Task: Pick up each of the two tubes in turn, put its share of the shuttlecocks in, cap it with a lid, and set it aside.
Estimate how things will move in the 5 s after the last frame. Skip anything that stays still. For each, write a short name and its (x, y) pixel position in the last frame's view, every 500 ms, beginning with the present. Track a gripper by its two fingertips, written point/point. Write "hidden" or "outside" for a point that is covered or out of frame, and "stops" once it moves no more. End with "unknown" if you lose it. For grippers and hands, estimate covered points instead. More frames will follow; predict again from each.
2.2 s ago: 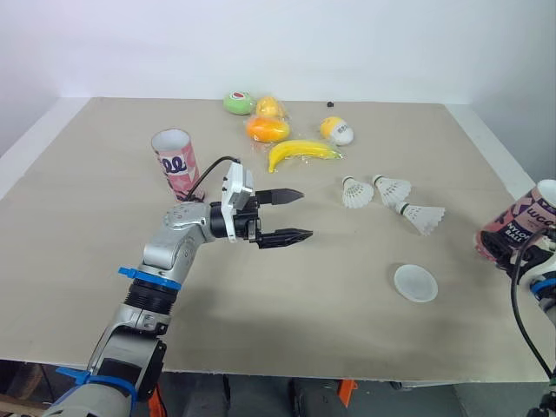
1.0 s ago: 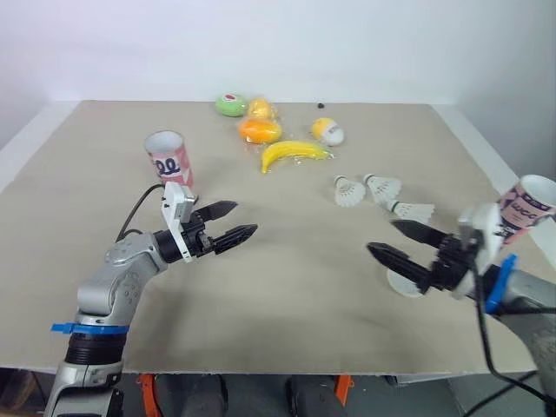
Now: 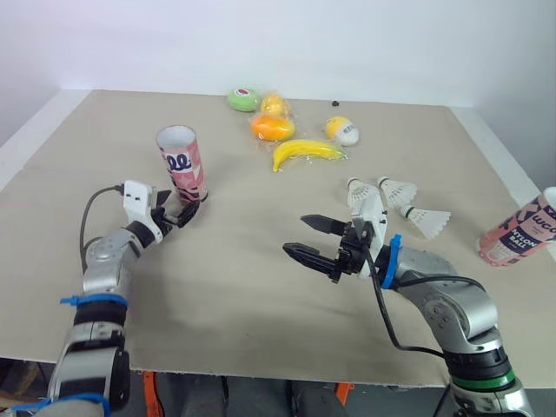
pink patterned shuttlecock tube: (182, 165) (189, 161) (194, 160) (197, 160) (208, 182) (218, 205) (227, 225) (226, 232) stops
white shuttlecock: (361, 194) (361, 194) (361, 194) (361, 194) (361, 194) (361, 194) (361, 194) (357, 191) (342, 186) (320, 188) (308, 176)
left gripper: (171, 190)/(199, 201) (182, 180)/(213, 190) (191, 174)/(222, 182) (195, 174)/(226, 182) (203, 192)/(227, 208) (211, 211)/(228, 235) (217, 227)/(229, 258) (215, 233)/(226, 266) stops
right gripper: (282, 247)/(300, 218) (288, 242)/(308, 213) (288, 241)/(309, 211) (288, 242)/(309, 212) (300, 231)/(323, 208) (311, 220)/(337, 203) (321, 210)/(349, 198) (327, 203)/(353, 192) (330, 197)/(344, 190) (318, 195)/(324, 193) (317, 180)/(320, 175)

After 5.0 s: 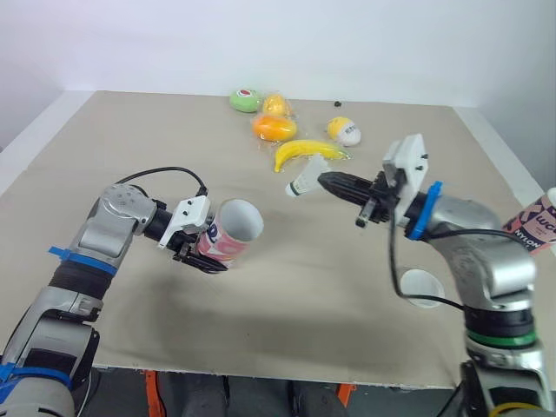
white shuttlecock: (308, 176) (274, 183) (262, 196) (251, 209) (242, 220) (239, 224) (239, 224) (238, 225) (238, 225) hidden hidden
white shuttlecock: hidden hidden hidden hidden hidden (428, 220) (427, 220) (421, 219) (397, 198) (299, 206) (249, 216)
right gripper: (317, 180)/(320, 175) (288, 182)/(290, 175) (297, 202)/(302, 181) (306, 221)/(314, 187) (339, 235)/(354, 197) (437, 232)/(471, 220) (415, 233)/(442, 222) (416, 230)/(429, 224) (403, 213)/(407, 209) (313, 221)/(319, 213) (285, 222)/(290, 201)

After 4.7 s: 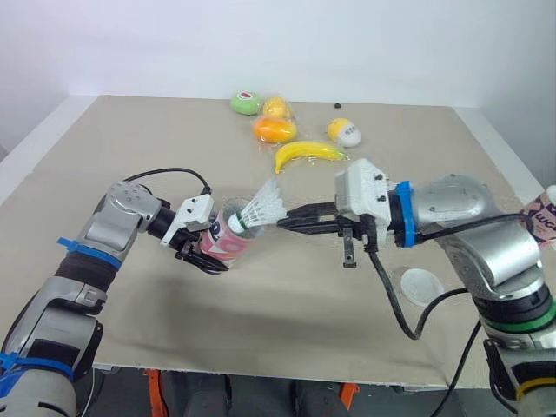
white shuttlecock: (260, 209) (242, 220) (241, 222) (241, 222) (241, 222) (241, 222) hidden hidden hidden hidden hidden
white shuttlecock: hidden hidden (398, 192) (397, 191) (396, 191) (382, 191) (317, 195) (265, 199) hidden hidden hidden
right gripper: (276, 224)/(283, 215) (291, 221)/(295, 192) (385, 198)/(405, 184) (384, 197)/(399, 185) (382, 196)/(394, 187) (370, 197)/(377, 190) (310, 208)/(317, 201) (261, 217)/(266, 211) (249, 222)/(253, 217) (237, 227)/(241, 223) (229, 229)/(232, 225)

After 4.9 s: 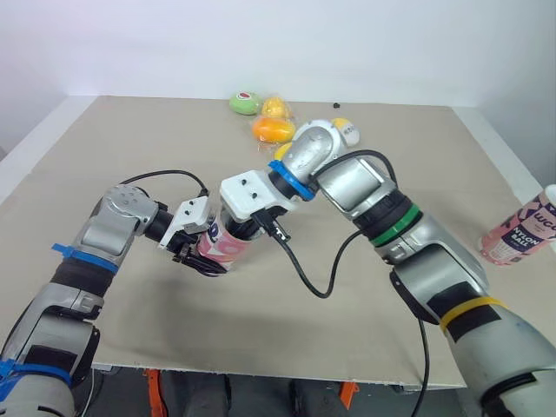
pink patterned shuttlecock tube: (228, 238) (227, 236) (233, 231) (265, 217) (293, 231) (298, 243) (297, 245) (299, 245) stops
white shuttlecock: hidden hidden (244, 213) (268, 190) (296, 207) (301, 225) (300, 228) (302, 228) hidden hidden hidden
round white plastic lid: hidden hidden (419, 286) (420, 286) (420, 285) (423, 286) (394, 262) (324, 214) (309, 219) stops
left gripper: (217, 239)/(228, 272) (217, 238)/(228, 270) (226, 235)/(236, 267) (271, 223)/(277, 255) (301, 235)/(305, 268) (306, 246)/(310, 277) stops
right gripper: (228, 231)/(231, 228) (233, 221)/(233, 217) (260, 223)/(258, 214) (374, 268)/(368, 241) (414, 279)/(409, 251) (417, 275)/(415, 262) (387, 248)/(387, 244) (311, 195)/(310, 189) (295, 204)/(293, 198) (294, 202)/(292, 197) (296, 207)/(293, 202)

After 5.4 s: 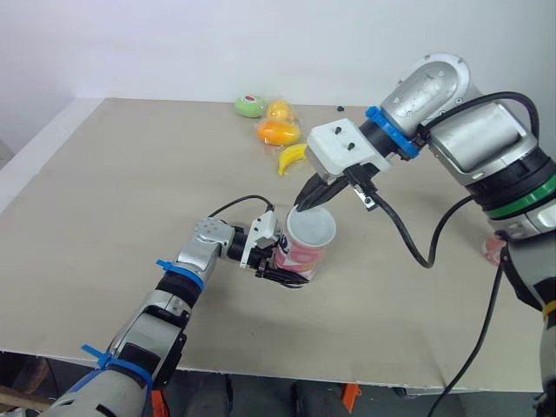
pink patterned shuttlecock tube: (303, 247) (301, 246) (299, 246) (299, 246) (298, 246) (299, 246) (300, 247) (302, 248) (294, 248) (283, 248) (287, 247)
round white plastic lid: (311, 225) (307, 224) (305, 224) (304, 224) (303, 224) (304, 225) (306, 226) (307, 227) (294, 229) (278, 232) (286, 228)
left gripper: (307, 249)/(309, 281) (305, 249)/(308, 281) (304, 249)/(307, 280) (304, 249)/(306, 280) (303, 249)/(306, 280) (305, 248)/(306, 282) (307, 248)/(307, 287) (310, 248)/(308, 291) (287, 239)/(284, 283) (257, 228)/(254, 272) (254, 227)/(250, 270)
right gripper: (297, 211)/(295, 206) (298, 220)/(283, 195) (298, 226)/(277, 193) (295, 225)/(282, 204) (293, 224)/(287, 215) (298, 230)/(297, 217) (308, 242)/(309, 213) (319, 253)/(322, 209) (307, 265)/(313, 221) (290, 277)/(298, 236) (283, 274)/(293, 237)

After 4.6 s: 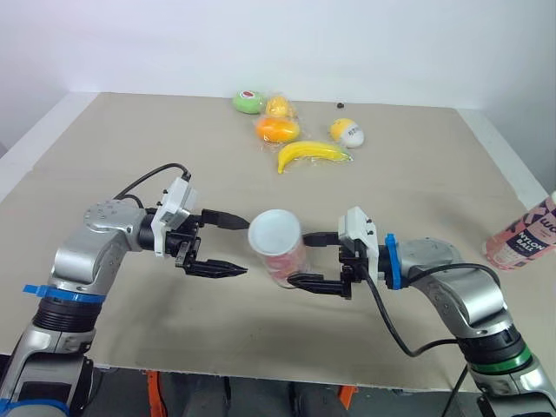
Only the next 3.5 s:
pink patterned shuttlecock tube: (281, 248) (289, 247) (321, 228) (400, 202) (458, 204) (458, 206) (460, 208) (462, 209)
round white plastic lid: (275, 232) (289, 228) (329, 206) (416, 176) (481, 178) (483, 181) (484, 183) (487, 185)
left gripper: (251, 226)/(248, 270) (254, 227)/(250, 270) (261, 222)/(257, 265) (279, 205)/(278, 248) (300, 179)/(304, 221) (303, 170)/(308, 212) (270, 200)/(277, 236) (233, 225)/(249, 252)
right gripper: (287, 280)/(295, 239) (282, 272)/(293, 236) (304, 247)/(318, 219) (378, 212)/(400, 195) (430, 213)/(460, 202) (422, 238)/(456, 228) (389, 263)/(416, 246) (342, 263)/(364, 238)

